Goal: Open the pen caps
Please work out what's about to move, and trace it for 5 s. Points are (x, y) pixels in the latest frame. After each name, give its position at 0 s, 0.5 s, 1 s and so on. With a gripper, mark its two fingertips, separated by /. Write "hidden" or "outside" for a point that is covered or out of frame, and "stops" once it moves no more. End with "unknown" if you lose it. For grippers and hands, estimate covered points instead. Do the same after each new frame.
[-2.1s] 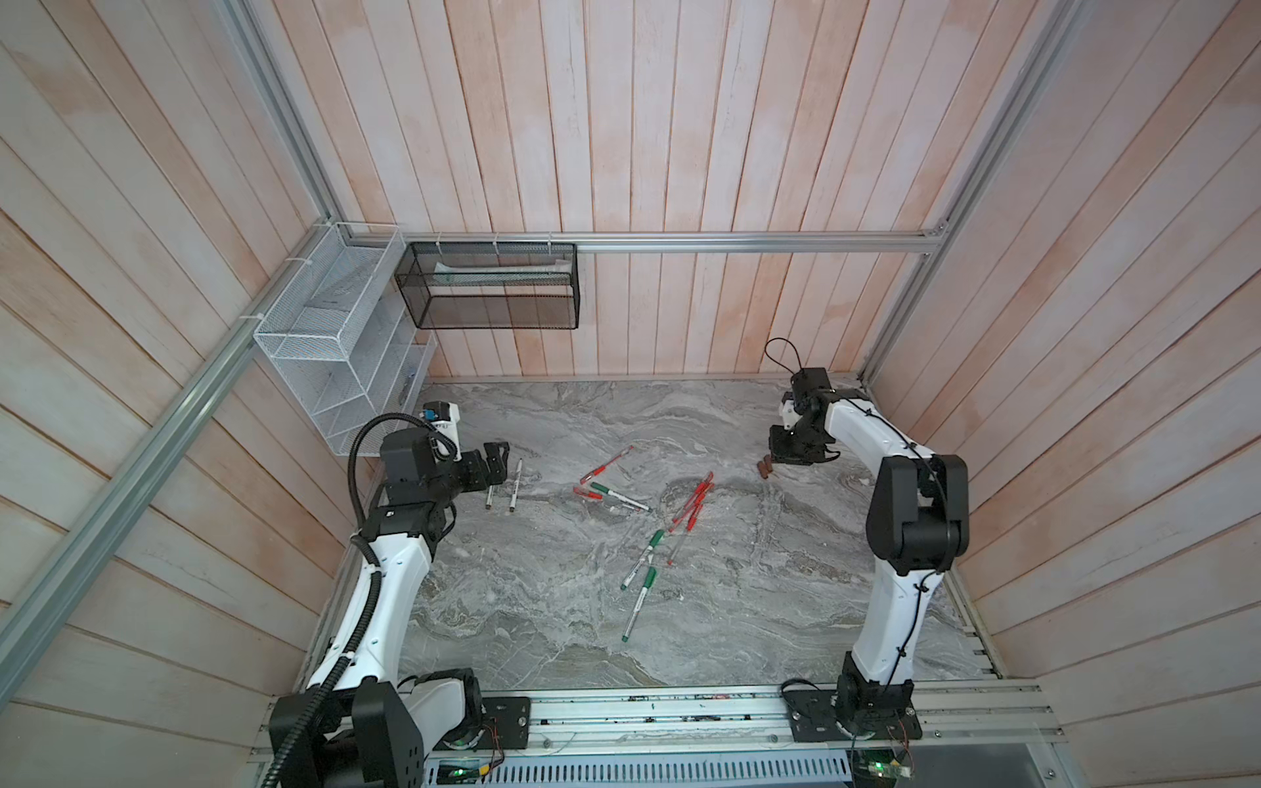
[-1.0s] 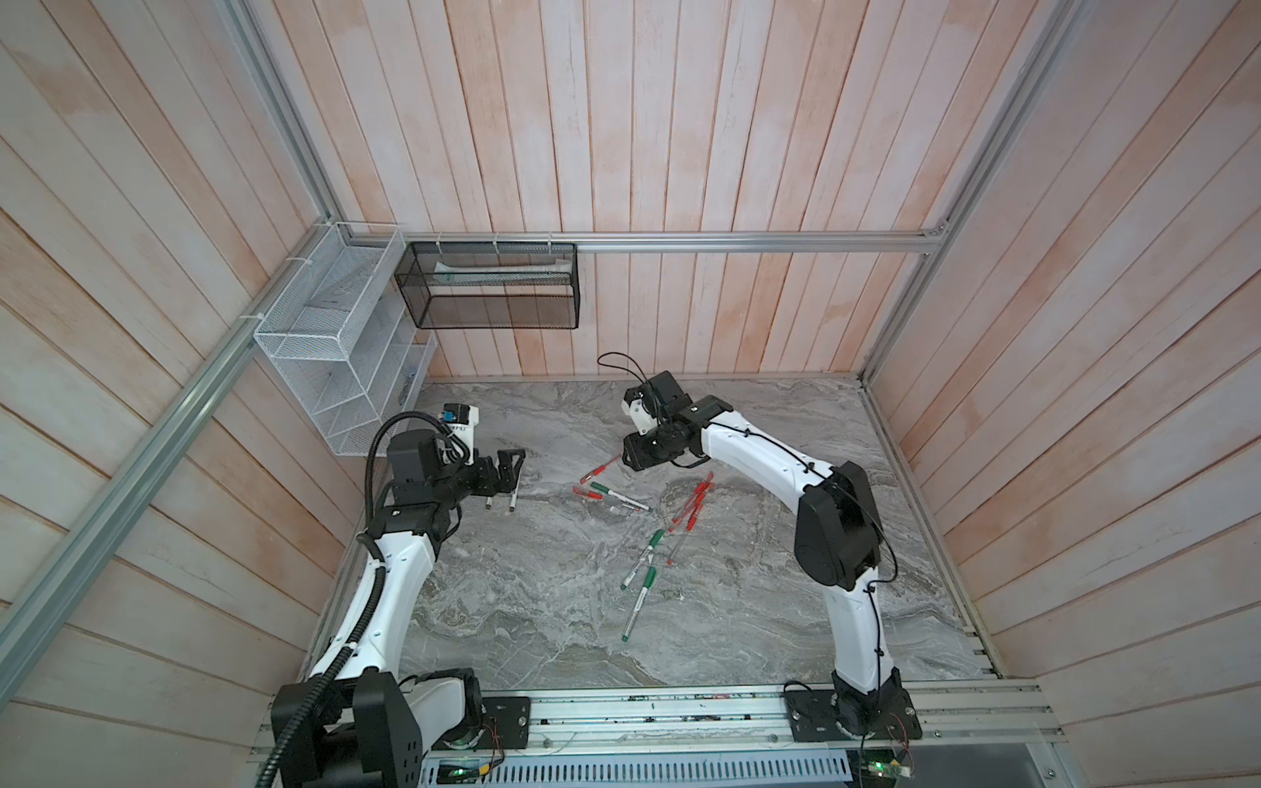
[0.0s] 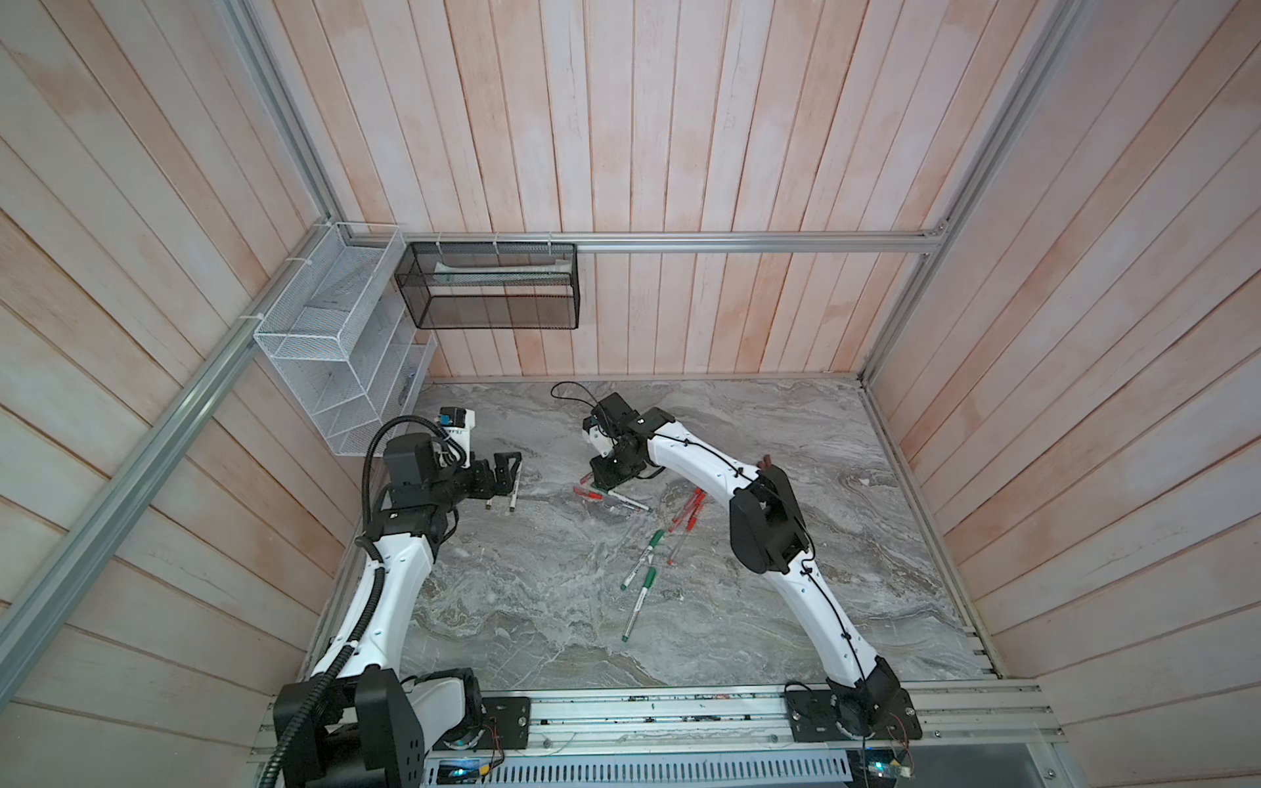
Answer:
white marker with green end: (625, 498) (622, 501) (627, 498) (648, 487) (630, 484) (612, 478) (593, 479) (587, 477) (587, 475) (601, 500) (578, 486)
green marker cap: (599, 487) (599, 487) (607, 481) (634, 465) (625, 454) (612, 441) (595, 441) (591, 443) (593, 439) (615, 396) (663, 398)
robot's left gripper: (476, 454)/(520, 456) (475, 455)/(519, 456) (475, 454)/(519, 456) (490, 455)/(529, 457) (528, 455)/(554, 457) (567, 465)/(584, 471) (587, 478)/(598, 483) (593, 479)/(594, 479) (594, 476)/(596, 477) (607, 502)/(608, 503) (579, 480)/(582, 481)
robot's right gripper: (595, 485)/(607, 479) (596, 489)/(604, 484) (605, 484)/(608, 482) (627, 466)/(630, 465) (616, 447)/(619, 447) (606, 445)/(607, 446) (592, 444)/(594, 444) (588, 447)/(590, 447) (592, 440)/(593, 441) (612, 399)/(613, 400) (661, 396)/(663, 396)

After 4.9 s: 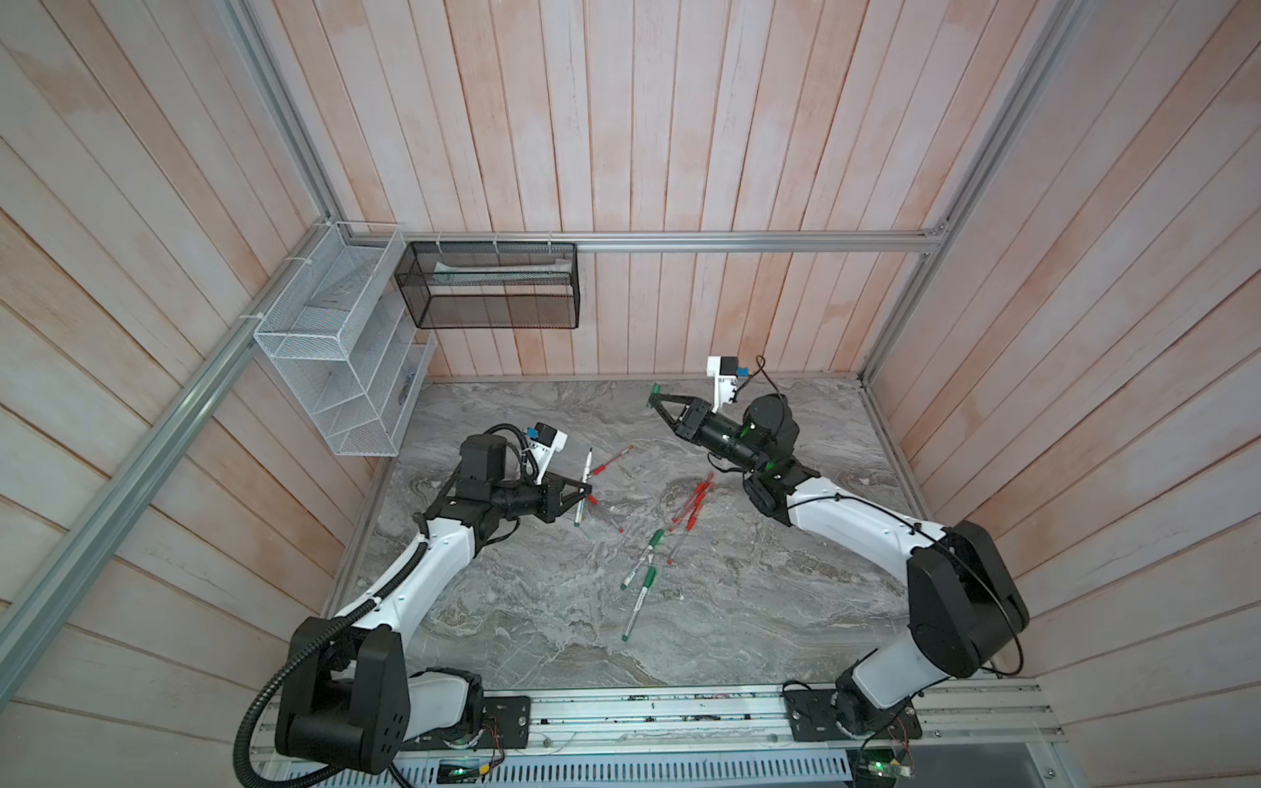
white marker with green end: (583, 489) (556, 477) (540, 473) (536, 485) stops
green marker cap: (654, 394) (699, 415) (745, 439) (764, 459) (770, 464) (775, 468) (778, 467) (799, 455) hidden hidden hidden
robot's left gripper: (588, 489)/(590, 490) (550, 475)/(553, 475) (540, 474)/(544, 474) (538, 485)/(541, 485) (532, 484)/(536, 484) (529, 483)/(537, 483) (526, 486)/(540, 484) (510, 465)/(548, 465) (484, 464)/(529, 464) (476, 462)/(521, 460) (467, 460)/(512, 457)
robot's right gripper: (652, 397)/(653, 398) (699, 420)/(700, 420) (741, 442)/(744, 443) (761, 464)/(764, 464) (766, 472)/(769, 473) (770, 473)/(773, 473) (776, 473)/(778, 473) (799, 459)/(802, 460) (802, 454)/(805, 454) (790, 458)/(793, 459) (777, 459)/(780, 460)

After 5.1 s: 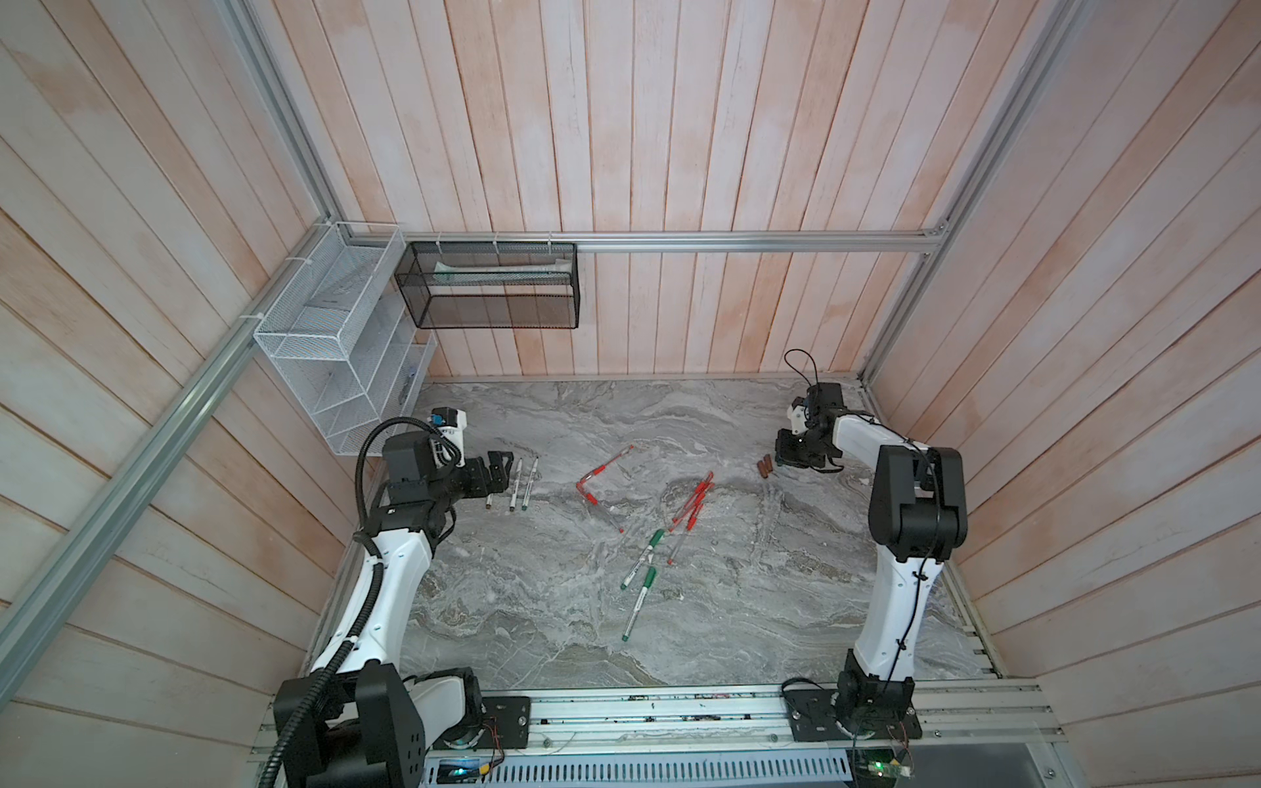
robot's left gripper: (467, 460)/(511, 457) (467, 460)/(511, 456) (479, 459)/(521, 457) (495, 460)/(537, 463) stops
robot's right gripper: (777, 459)/(780, 460) (780, 457)/(788, 459) (783, 454)/(794, 456) (756, 484)/(776, 486) (695, 506)/(716, 510) (651, 537)/(669, 540) (639, 531)/(652, 533) (647, 542)/(661, 544) (637, 533)/(648, 534) (635, 530)/(644, 531) (631, 525)/(635, 525)

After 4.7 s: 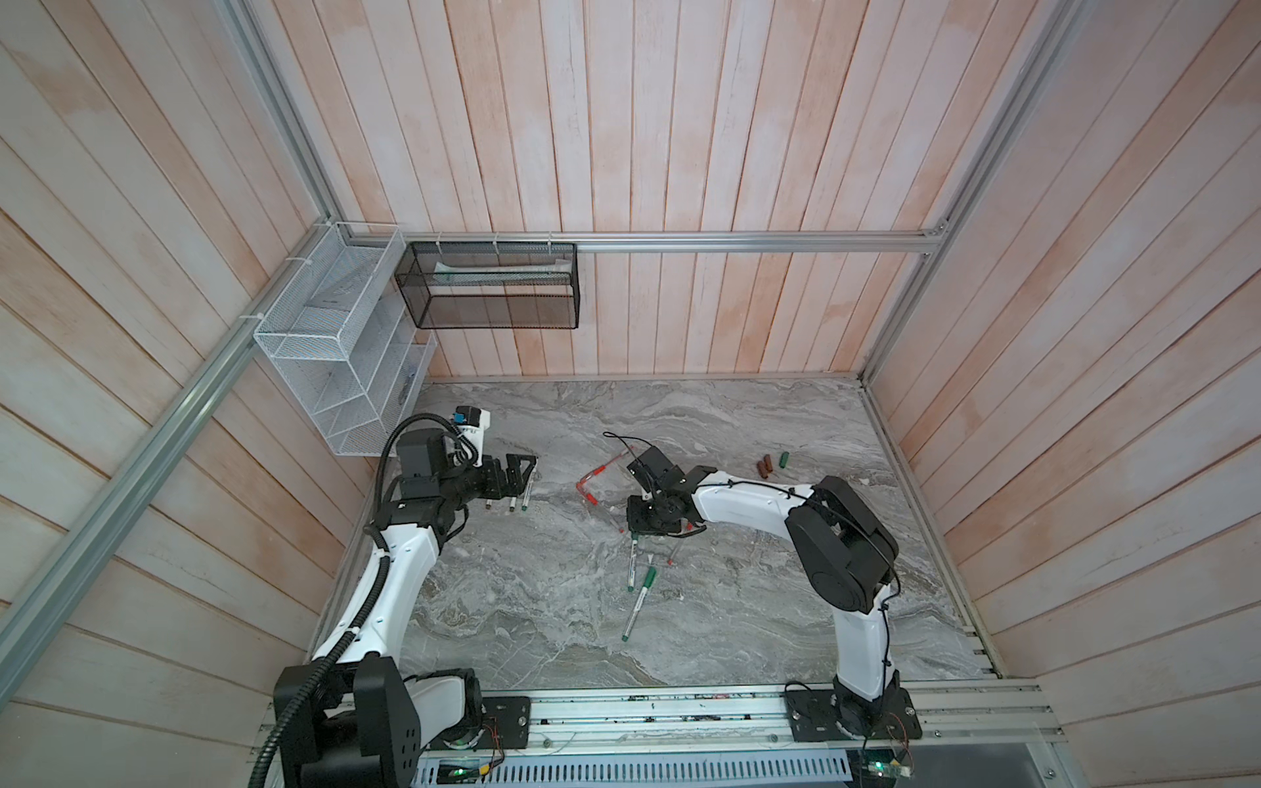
white marker with green end: (633, 558) (638, 556) (649, 517) (643, 489) (626, 485) (617, 485) (617, 484) (617, 487) (619, 486) (626, 485) (623, 501)
green marker cap: (634, 532) (633, 530) (650, 488) (650, 458) (634, 453) (627, 453) (628, 452) (629, 455) (634, 455) (645, 453) (700, 405)
robot's left gripper: (493, 459)/(534, 460) (493, 458)/(534, 460) (509, 457)/(546, 460) (576, 473)/(595, 474) (613, 483)/(622, 482) (622, 485)/(625, 485) (624, 487)/(625, 487) (625, 487)/(626, 488) (625, 489)/(627, 489) (629, 485)/(631, 486) (627, 507)/(629, 508)
robot's right gripper: (632, 527)/(639, 528) (630, 524)/(634, 524) (652, 488)/(655, 489) (653, 442)/(655, 444) (632, 443)/(634, 444) (628, 442)/(630, 444) (630, 440)/(635, 445) (623, 447)/(625, 449) (631, 448)/(632, 450) (643, 446)/(644, 447) (700, 395)/(701, 397)

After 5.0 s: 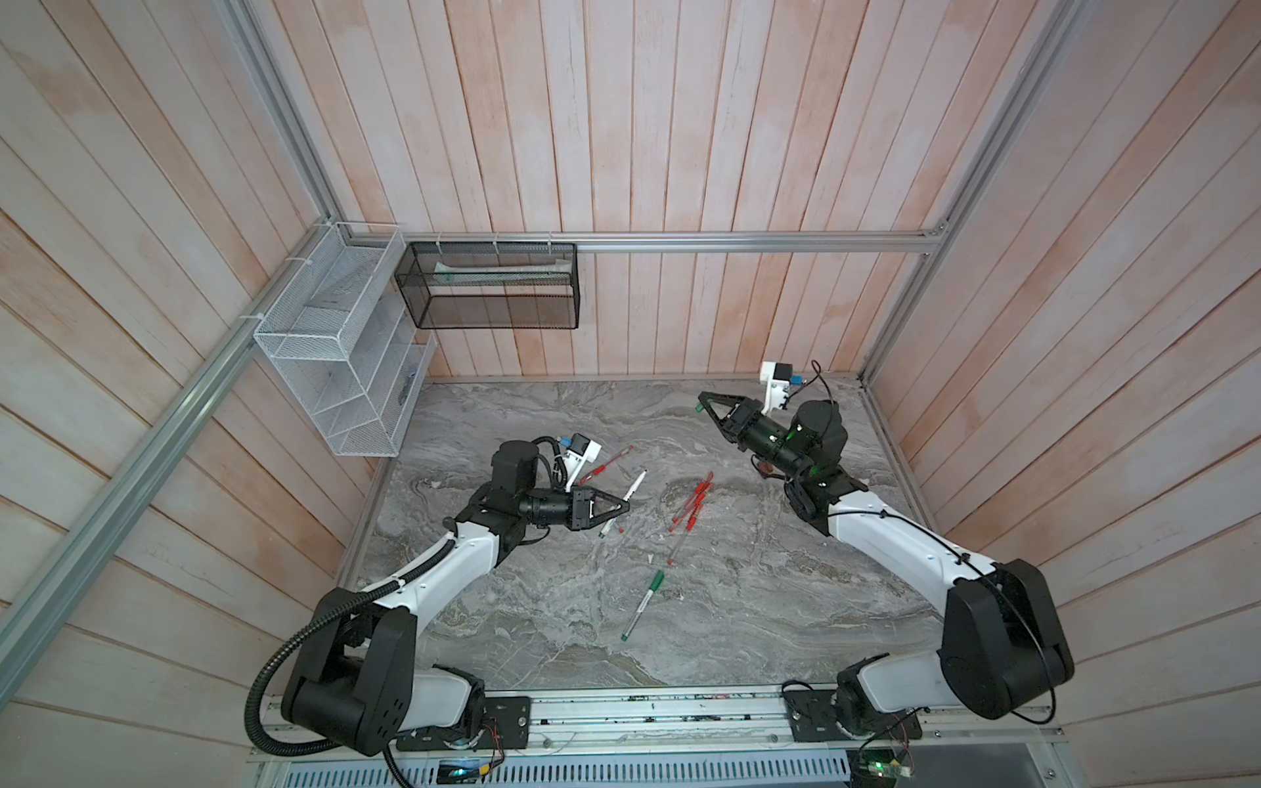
white marker with green end: (623, 502) (576, 475) (557, 481) (556, 492) stops
green marker cap: (703, 402) (746, 435) (780, 465) (790, 472) (791, 473) (794, 473) (799, 463) (813, 453) (809, 462) (803, 461) (796, 459)
robot's left gripper: (626, 506)/(627, 506) (578, 472)/(581, 472) (557, 474)/(561, 473) (555, 487)/(559, 486) (549, 495)/(557, 494) (545, 496)/(556, 495) (544, 469)/(565, 469) (506, 461)/(545, 463) (497, 459)/(539, 461) (489, 459)/(531, 460) (483, 460)/(525, 459)
robot's right gripper: (702, 395)/(703, 397) (746, 427)/(748, 429) (781, 461)/(784, 462) (792, 465)/(794, 467) (792, 467)/(794, 469) (796, 467)/(799, 469) (798, 451)/(801, 453) (817, 445)/(821, 447) (806, 462)/(811, 463) (800, 461)/(804, 462) (792, 457)/(799, 459)

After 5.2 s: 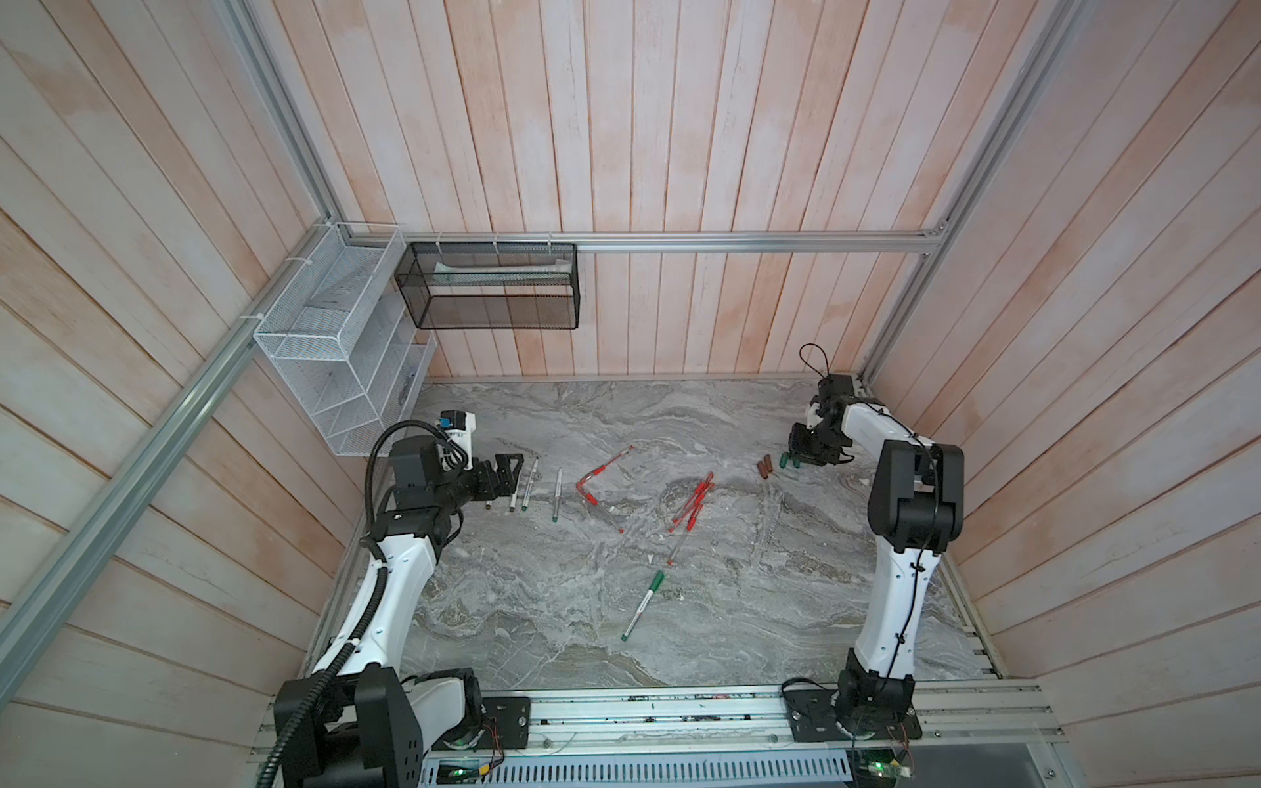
white marker with green cap: (642, 605) (642, 605) (642, 605) (642, 605) (642, 605) (644, 606) (646, 609) (660, 599) (655, 525) (637, 493) (614, 493)
robot's left gripper: (480, 460)/(522, 458) (477, 461)/(518, 457) (482, 461)/(522, 458) (482, 463)/(522, 459) (483, 462)/(523, 458) (482, 462)/(522, 458) (483, 462)/(522, 457) (483, 462)/(522, 457) (506, 462)/(540, 460) (563, 479)/(580, 482) (605, 501)/(613, 505)
robot's right gripper: (790, 456)/(800, 460) (793, 456)/(805, 460) (731, 498)/(749, 502) (668, 564)/(686, 566) (636, 587)/(656, 586) (643, 597)/(662, 595) (646, 589)/(656, 586) (651, 578)/(655, 577) (653, 496)/(656, 496) (643, 466)/(645, 467) (615, 470)/(617, 470)

